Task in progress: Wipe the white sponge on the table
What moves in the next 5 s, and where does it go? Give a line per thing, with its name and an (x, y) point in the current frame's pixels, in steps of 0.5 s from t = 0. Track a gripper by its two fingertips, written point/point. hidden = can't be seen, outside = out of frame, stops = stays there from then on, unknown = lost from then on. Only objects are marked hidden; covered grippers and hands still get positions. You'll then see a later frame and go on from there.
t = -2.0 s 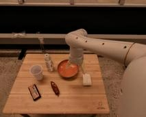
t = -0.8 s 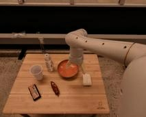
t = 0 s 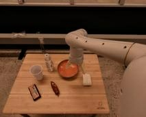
white sponge: (87, 80) (87, 80) (87, 80) (87, 80) (87, 80) (87, 80) (88, 80) (88, 81) (90, 84) (94, 90) (94, 94)
robot's right gripper: (82, 74)/(66, 70) (85, 74)/(69, 70) (91, 77)/(75, 74) (92, 79)/(77, 77) (94, 81)/(79, 79) (94, 81)/(80, 80) (89, 81)/(83, 81) (86, 81)/(85, 81) (88, 83)/(87, 83) (92, 89)/(91, 89) (92, 93)/(91, 93)

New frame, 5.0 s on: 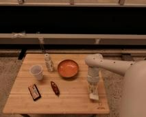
white sponge: (94, 94) (90, 94) (87, 92) (85, 89) (85, 84) (87, 80) (92, 79) (94, 83) (92, 87) (89, 91) (85, 91)
robot's right gripper: (92, 93)/(91, 93) (87, 93)/(86, 93) (85, 92)/(84, 92) (83, 88)/(82, 88) (83, 84)/(82, 84) (85, 79)/(84, 79) (90, 79)/(89, 79) (94, 82)/(93, 82) (93, 89)/(92, 89) (87, 91)/(86, 91) (82, 90)/(81, 90)

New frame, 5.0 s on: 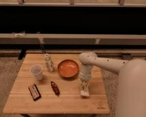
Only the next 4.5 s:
white sponge: (85, 91) (84, 88) (88, 86) (93, 85) (98, 84) (104, 87) (104, 88) (94, 87) (89, 87) (89, 87)
robot's right gripper: (82, 90)/(81, 90) (81, 88)/(80, 88) (85, 85)/(84, 85) (91, 83)/(90, 82) (96, 82)/(95, 82) (102, 85)/(101, 85) (102, 86)/(101, 86) (90, 87)/(89, 86) (89, 87)/(82, 86) (89, 87)/(82, 86)

